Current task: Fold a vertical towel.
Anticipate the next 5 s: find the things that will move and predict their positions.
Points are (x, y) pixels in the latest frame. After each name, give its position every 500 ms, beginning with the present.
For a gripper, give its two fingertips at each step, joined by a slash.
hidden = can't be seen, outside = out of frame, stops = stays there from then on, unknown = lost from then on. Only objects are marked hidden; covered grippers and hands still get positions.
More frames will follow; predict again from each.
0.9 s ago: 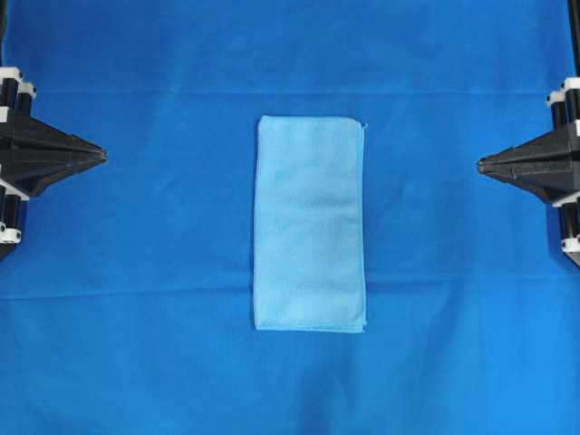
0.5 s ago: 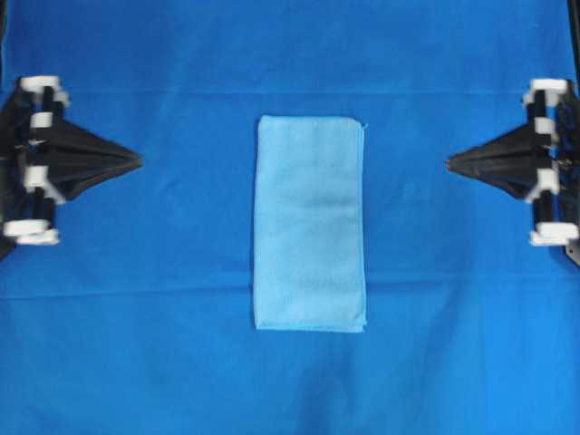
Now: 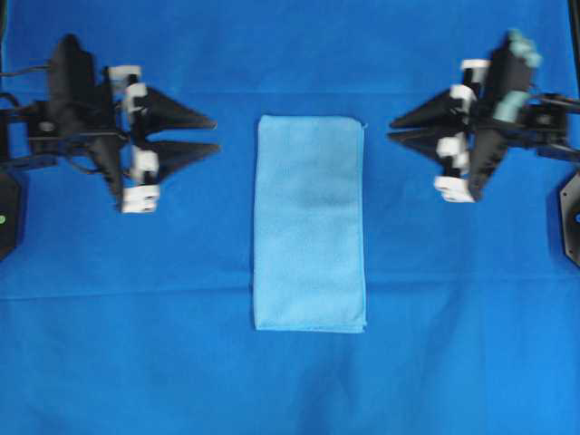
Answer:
light blue towel: (310, 224) (310, 224) (310, 224) (308, 205) (306, 185) (305, 170) (309, 178) (310, 198) (309, 209) stops
robot's left gripper: (214, 120)/(220, 153) (248, 101)/(266, 145) (263, 110)/(277, 141) (270, 125)/(272, 131) (267, 78)/(271, 84) (269, 66)/(273, 72) (268, 85)/(271, 92) (261, 177)/(262, 185) (256, 222)/(256, 230) (264, 231)/(264, 245) (265, 253)/(258, 295)
robot's right gripper: (385, 149)/(394, 113) (352, 145)/(370, 102) (348, 145)/(363, 108) (353, 134)/(358, 120) (356, 96)/(364, 81) (354, 79)/(361, 64) (361, 78)/(368, 62) (358, 171)/(361, 153) (354, 225)/(355, 208) (351, 232)/(353, 211) (359, 279)/(356, 230)

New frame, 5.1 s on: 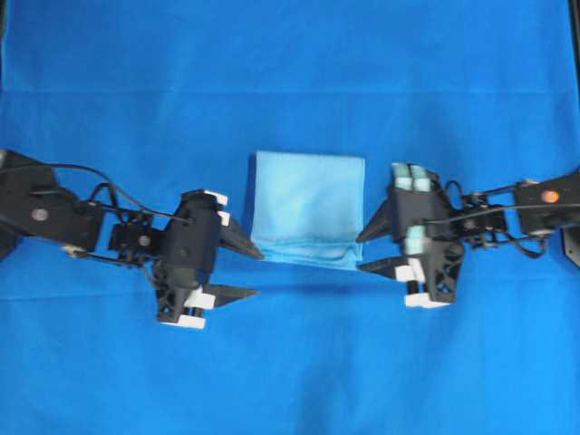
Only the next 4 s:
robot's left gripper: (263, 252)/(255, 295) (231, 218)/(222, 269) (145, 160)/(137, 216) (76, 162)/(67, 214) stops
robot's right gripper: (361, 281)/(357, 230) (398, 259)/(389, 197) (477, 209)/(471, 142) (513, 196)/(511, 137) (508, 199)/(507, 141) stops

